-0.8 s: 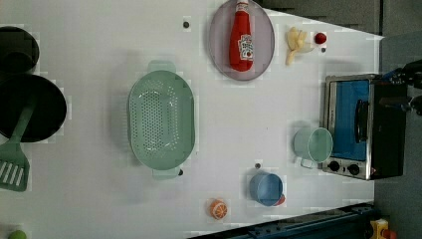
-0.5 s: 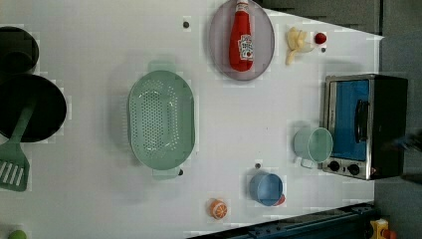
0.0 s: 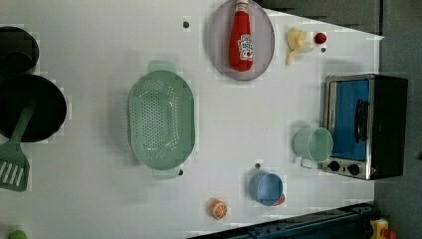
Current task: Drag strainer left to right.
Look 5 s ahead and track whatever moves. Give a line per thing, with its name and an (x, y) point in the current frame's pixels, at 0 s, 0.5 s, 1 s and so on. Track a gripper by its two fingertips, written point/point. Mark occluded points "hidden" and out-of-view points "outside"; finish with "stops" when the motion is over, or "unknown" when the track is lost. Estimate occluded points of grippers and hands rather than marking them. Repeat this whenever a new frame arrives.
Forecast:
green oval strainer: (162, 119) (162, 119) (162, 119) (162, 119) (167, 118) (172, 117) (184, 114) (212, 108) (235, 109) (254, 111) (275, 112)
black robot gripper: outside (283, 145)/(313, 171) (210, 142)/(229, 174) (179, 137)/(188, 171) (175, 136)/(184, 168) (181, 132)/(192, 165) (194, 125)/(206, 159) (217, 119)/(222, 151) (238, 117)/(243, 148) (256, 116)/(264, 147) (276, 118)/(283, 146)

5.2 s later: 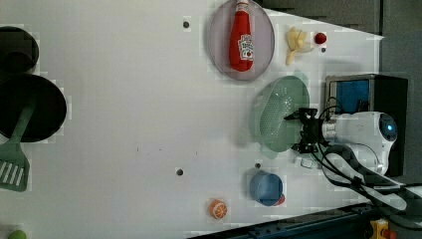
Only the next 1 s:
black robot gripper: (284, 118)/(291, 147) (293, 115)/(301, 145) (330, 116)/(342, 148)

